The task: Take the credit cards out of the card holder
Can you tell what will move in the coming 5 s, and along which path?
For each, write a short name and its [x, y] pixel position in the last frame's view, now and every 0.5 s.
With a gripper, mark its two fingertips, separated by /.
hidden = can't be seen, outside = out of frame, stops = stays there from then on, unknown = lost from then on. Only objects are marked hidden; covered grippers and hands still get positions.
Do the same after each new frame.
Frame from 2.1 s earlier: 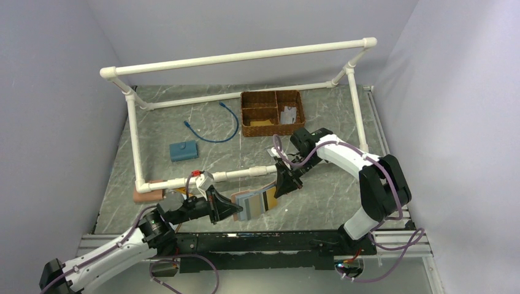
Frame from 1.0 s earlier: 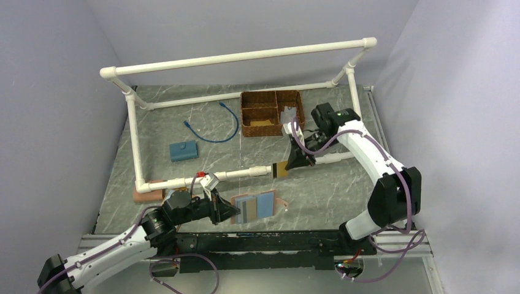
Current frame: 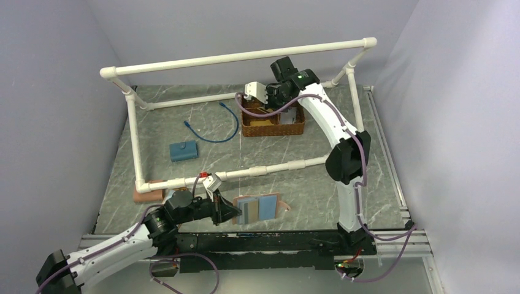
brown card holder with blue sleeves: [257, 209] [257, 210] [257, 210] [258, 209] [265, 201] [259, 204] [258, 203] [257, 201] [256, 201] [255, 201] [251, 202]
gold card with black stripe: [266, 110] [271, 116] [267, 119] [259, 123] stops
orange-gold credit card: [251, 211] [251, 212] [251, 212] [253, 211] [261, 203] [255, 205] [253, 204] [250, 203] stops
robot's left gripper: [241, 211]/[241, 211] [241, 211]/[241, 211] [241, 211]/[241, 211] [243, 210]/[243, 210] [252, 202]/[252, 202] [247, 204]/[248, 204] [244, 204]/[244, 204] [243, 202]/[244, 202] [246, 201]/[246, 201] [243, 201]/[244, 200] [238, 205]/[239, 205]
robot's right gripper: [274, 111]/[274, 111] [273, 113]/[273, 113] [270, 114]/[271, 107] [271, 134]/[272, 121] [276, 202]/[275, 190] [269, 195]/[270, 191] [261, 198]/[262, 196] [256, 203]/[259, 196] [249, 209]/[258, 199] [251, 205]/[258, 198] [253, 204]/[258, 199]

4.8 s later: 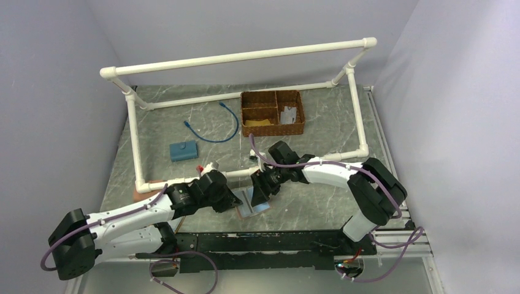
orange-gold credit card: [248, 201] [252, 201] [256, 200] [260, 200] [260, 201] [260, 202] [259, 201] [258, 198] stops
robot's left gripper: [240, 203]/[240, 203] [239, 205]/[240, 205] [229, 209]/[241, 203] [233, 203]/[245, 199] [242, 198]/[251, 195] [240, 197]/[248, 193] [241, 196]/[249, 192] [242, 196]/[249, 193] [245, 194]/[252, 190] [249, 192]/[252, 191] [250, 192]/[252, 191]
robot's right gripper: [252, 204]/[258, 198] [255, 203]/[257, 201] [257, 199]/[257, 199] [258, 199]/[258, 199] [256, 200]/[258, 198] [255, 199]/[258, 197] [258, 200]/[260, 199] [257, 198]/[257, 197] stops

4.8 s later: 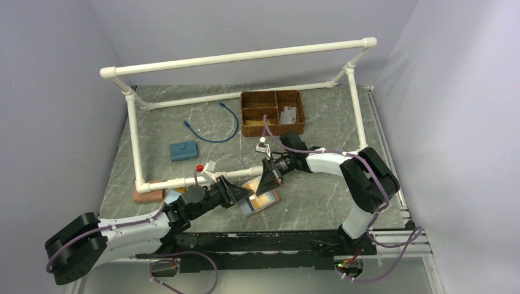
orange-gold credit card: [257, 195] [257, 194] [252, 197] [245, 202] [243, 205] [247, 203] [254, 205] [261, 203] [262, 201] stops
robot's left gripper: [249, 192]/[252, 191] [252, 190]/[252, 190] [246, 193]/[246, 193] [238, 200]/[238, 200] [236, 202]/[236, 202] [244, 199]/[244, 199] [251, 201]/[251, 201] [259, 199]/[259, 199] [261, 196]/[261, 196] [261, 194]/[261, 194] [250, 185]/[259, 194]
robot's right gripper: [256, 194]/[256, 194] [256, 194]/[256, 194] [257, 195]/[257, 196] [258, 196]/[258, 196] [264, 193]/[265, 192] [279, 184]/[280, 180] [281, 184]/[276, 164] [278, 195]/[269, 174] [270, 196]/[265, 186] [267, 193]/[267, 193] [269, 193]/[269, 193]

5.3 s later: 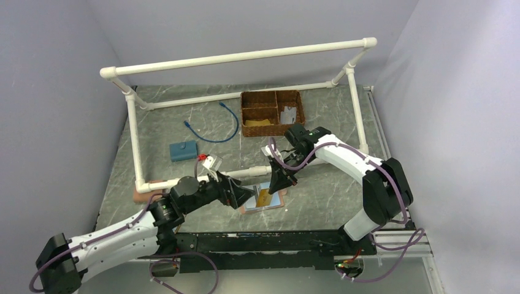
orange-gold credit card: [264, 197] [268, 186] [274, 169] [275, 158] [273, 140] [269, 116] [264, 113] [260, 111] [260, 112] [261, 113] [260, 118]
robot's left gripper: [240, 182]/[254, 191] [233, 185]/[248, 190] [232, 187]/[246, 188] [231, 188]/[245, 188] [229, 193]/[245, 192] [227, 196]/[242, 194] [225, 199]/[241, 195] stops
robot's right gripper: [269, 192]/[269, 192] [274, 181]/[274, 181] [281, 165]/[281, 165] [282, 157]/[282, 157] [279, 135]/[280, 135] [275, 114]/[275, 114] [267, 111]/[267, 111] [263, 110]/[263, 110] [263, 112]/[263, 112] [264, 113]/[264, 113] [269, 118]/[273, 117]

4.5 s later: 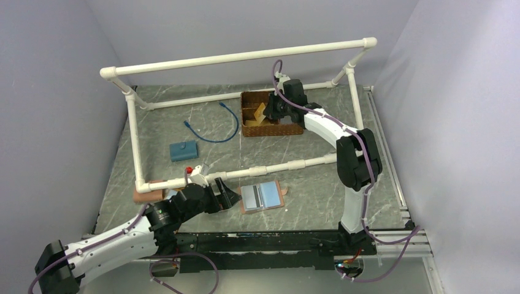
robot's left gripper: [224, 200]/[240, 196] [223, 201]/[239, 197] [230, 199]/[244, 199] [233, 202]/[248, 201] [239, 198]/[249, 197] [241, 199]/[248, 198] [242, 200]/[248, 198] [245, 199]/[249, 198] [245, 199]/[251, 198] [248, 198]/[253, 197] [249, 198]/[249, 198]
robot's right gripper: [264, 113]/[264, 113] [270, 120]/[274, 119] [267, 134]/[271, 125] [276, 185]/[272, 163] [269, 200]/[263, 183] [264, 195]/[263, 192] [263, 196]/[263, 194] stops

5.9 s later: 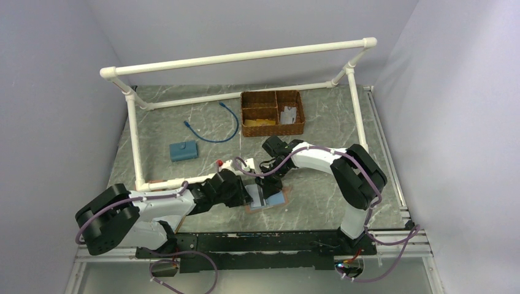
brown card holder with blue sleeves: [266, 196] [267, 196] [269, 194] [271, 193] [271, 193] [271, 193] [271, 193] [272, 193] stops
robot's left gripper: [248, 200]/[252, 199] [252, 200]/[255, 199] [256, 197]/[258, 197] [256, 197]/[256, 197] [253, 196]/[253, 196] [252, 200]/[254, 199] [256, 198]/[263, 196] [256, 198]/[263, 196] [257, 198]/[260, 197] [258, 196]/[261, 196] [261, 193]/[264, 193]
robot's right gripper: [264, 198]/[263, 197] [265, 199]/[265, 197] [263, 199]/[263, 198] [266, 191]/[266, 189] [269, 192]/[269, 190] [270, 194]/[270, 192] [271, 194]/[271, 193] [271, 195]/[271, 193] [272, 195]/[272, 194] [272, 196]/[272, 194] [275, 198]/[275, 196]

